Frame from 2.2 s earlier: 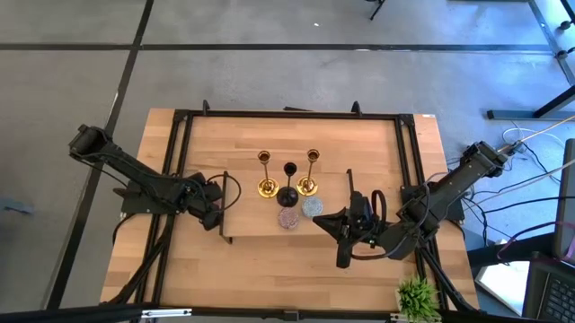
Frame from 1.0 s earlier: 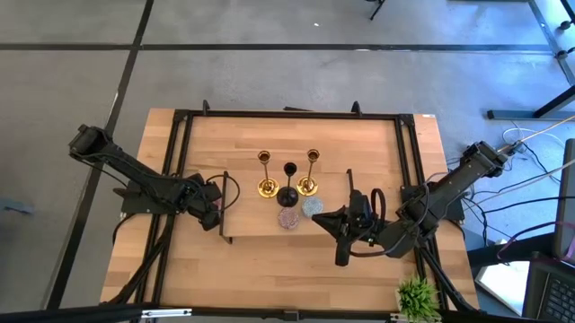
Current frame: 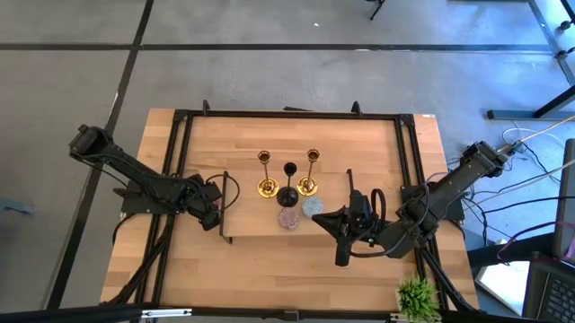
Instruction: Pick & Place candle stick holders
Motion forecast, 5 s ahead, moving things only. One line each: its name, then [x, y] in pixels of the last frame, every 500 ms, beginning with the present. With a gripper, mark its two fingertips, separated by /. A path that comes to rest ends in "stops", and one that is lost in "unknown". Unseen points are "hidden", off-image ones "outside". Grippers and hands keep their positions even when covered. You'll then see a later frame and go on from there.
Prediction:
pink patterned candle tin: [213, 204] [213, 204] [213, 204] [212, 204] [210, 205] [205, 206] [200, 213] [201, 227] [199, 238] [207, 240] [224, 231]
robot's left gripper: [211, 195]/[218, 210] [210, 198]/[217, 213] [211, 195]/[217, 211] [211, 198]/[218, 212] [206, 197]/[213, 211] [204, 203]/[211, 216] [204, 211]/[209, 223] [211, 225]/[212, 235] [200, 245]/[198, 254] [215, 245]/[204, 249] [235, 233]/[224, 244]

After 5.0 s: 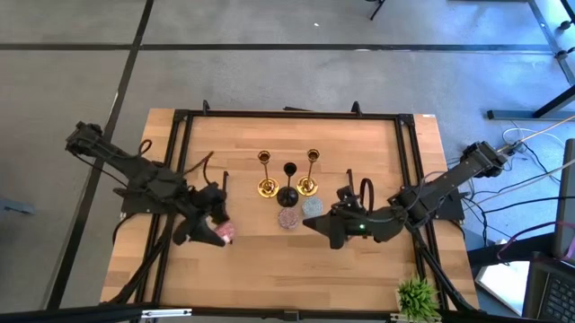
pink patterned candle tin: [224, 231] [238, 228] [249, 227] [255, 222] stops
robot's left gripper: [235, 233]/[224, 244] [246, 221]/[241, 239] [255, 218]/[252, 237] [261, 212]/[258, 231] [263, 208]/[261, 227] [263, 209]/[261, 228] [261, 213]/[257, 232] [260, 212]/[255, 231] [260, 211]/[255, 230] stops
robot's right gripper: [303, 221]/[303, 221] [303, 230]/[305, 229] [302, 231]/[305, 228] [302, 230]/[305, 228] [298, 235]/[301, 233] stops

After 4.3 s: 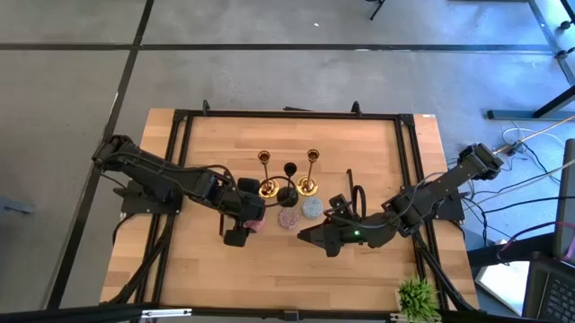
robot's left gripper: [260, 211]/[255, 230] [259, 208]/[254, 228] [259, 206]/[255, 227] [259, 206]/[255, 227] [259, 204]/[256, 225] [259, 206]/[255, 230] [259, 202]/[256, 229] [271, 207]/[266, 236] [250, 230]/[250, 234] [245, 226]/[245, 226] [243, 225]/[243, 225]
robot's right gripper: [298, 236]/[301, 233] [298, 236]/[301, 233] [298, 236]/[301, 233] [298, 236]/[301, 233] [298, 235]/[301, 232] [298, 235]/[301, 232] [298, 233]/[300, 230] [298, 233]/[300, 230] [298, 233]/[301, 230] [308, 241]/[310, 235] [330, 231]/[330, 231]

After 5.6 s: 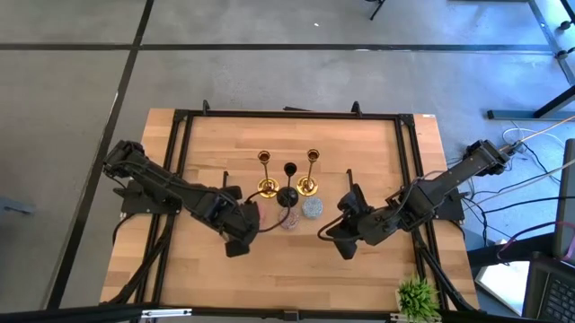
pink patterned candle tin: [256, 213] [259, 210] [263, 208] [265, 206] stops
robot's left gripper: [245, 225]/[245, 225] [246, 217]/[246, 217] [248, 221]/[248, 221] [255, 223]/[255, 223] [259, 219]/[259, 219] [257, 225]/[257, 225] [255, 232]/[255, 232] [243, 249]/[243, 249] [232, 252]/[232, 252] [232, 244]/[232, 244] [235, 239]/[235, 239]

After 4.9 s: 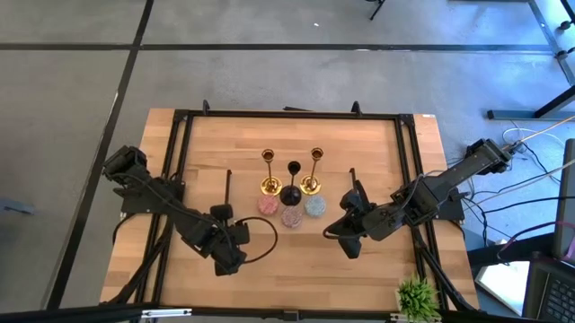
robot's left gripper: [235, 240]/[235, 240] [236, 235]/[236, 235] [245, 237]/[245, 237] [261, 223]/[261, 223] [263, 210]/[263, 210] [252, 173]/[252, 173] [226, 134]/[226, 134] [223, 112]/[223, 112] [236, 95]/[236, 95] [249, 87]/[249, 87] [245, 80]/[245, 80]
robot's right gripper: [328, 230]/[328, 230] [328, 230]/[328, 230] [328, 231]/[328, 231] [327, 236]/[327, 236] [351, 220]/[351, 220] [371, 232]/[371, 232] [347, 241]/[347, 240] [323, 215]/[323, 215] [346, 206]/[346, 206] [376, 199]/[376, 199] [386, 194]/[386, 194]

